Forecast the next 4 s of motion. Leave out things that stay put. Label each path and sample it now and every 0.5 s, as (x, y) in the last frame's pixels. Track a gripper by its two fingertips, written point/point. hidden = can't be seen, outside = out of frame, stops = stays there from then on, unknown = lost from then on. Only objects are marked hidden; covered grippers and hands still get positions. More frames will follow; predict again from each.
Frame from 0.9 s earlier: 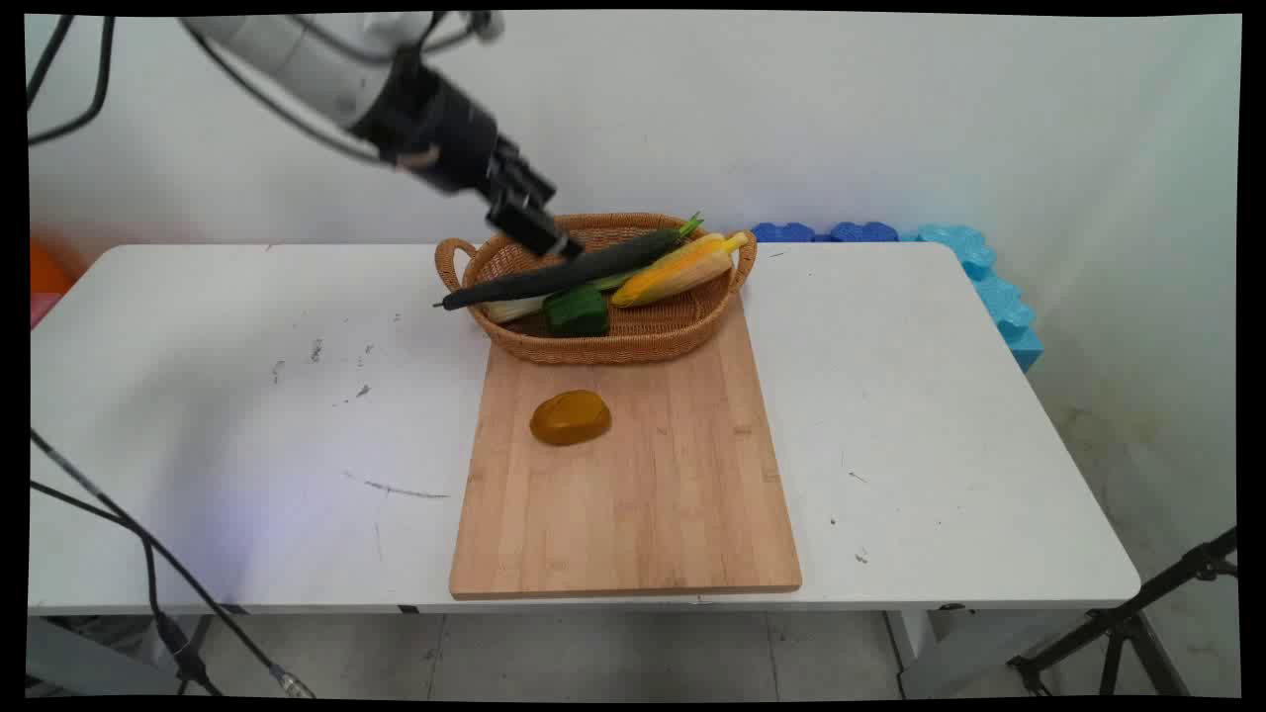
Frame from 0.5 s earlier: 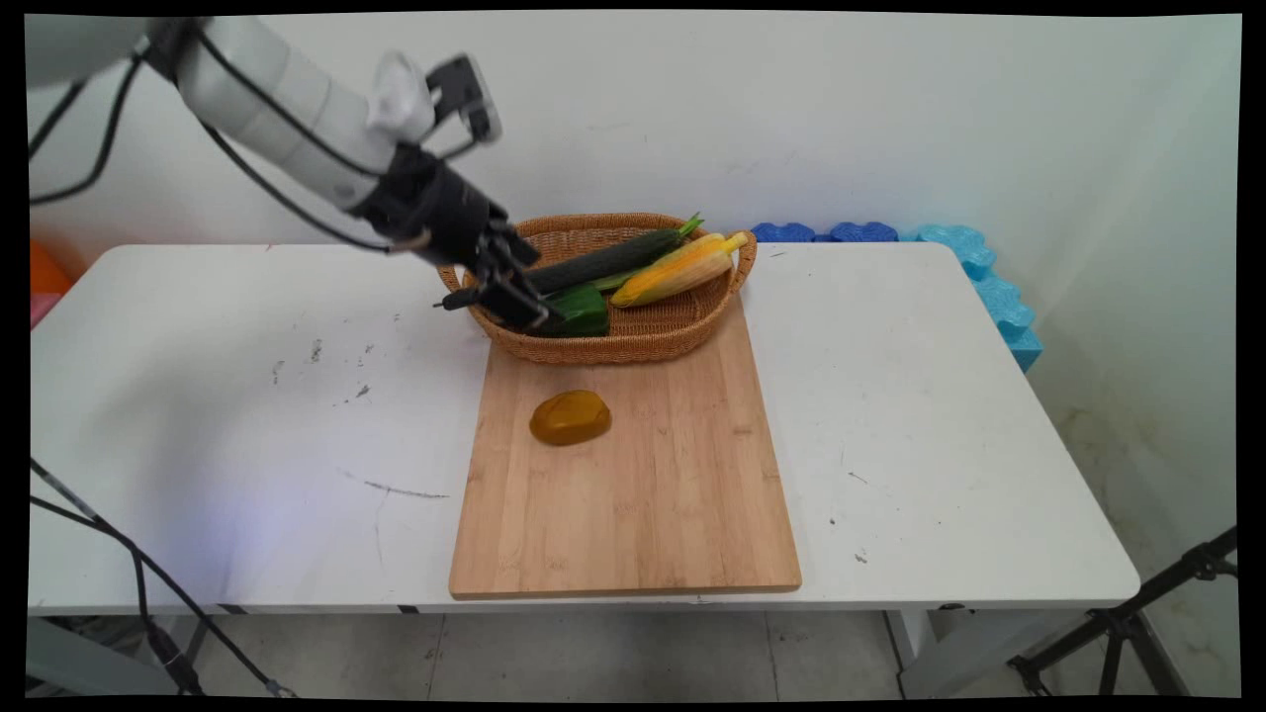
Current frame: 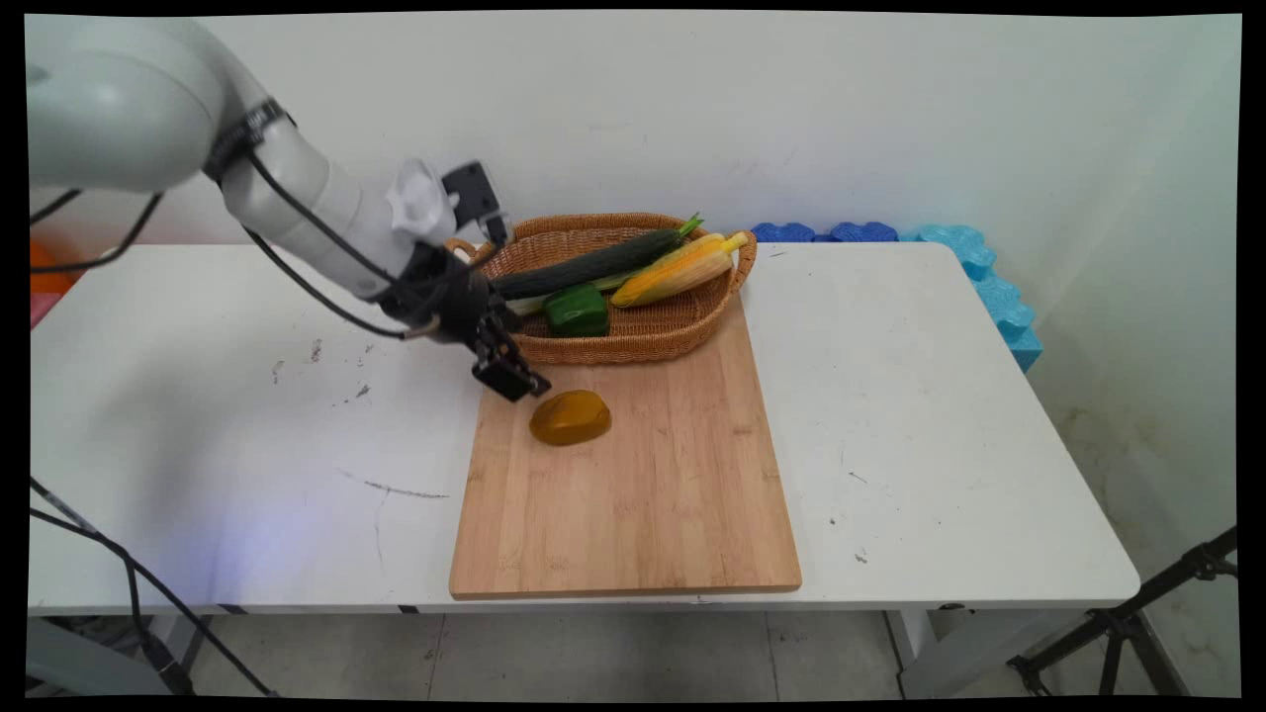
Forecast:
brown potato: (570, 417) (570, 417) (571, 416) (576, 412) (579, 369) (557, 253) (528, 190) (519, 200) (527, 229)
black robot gripper: (532, 398)/(548, 386) (551, 433)/(563, 419) (563, 437)/(573, 417) (575, 429)/(574, 412) (578, 385)/(574, 371) (557, 264)/(559, 255) (530, 203)/(537, 194) (522, 211)/(529, 199) (533, 238)/(537, 226)

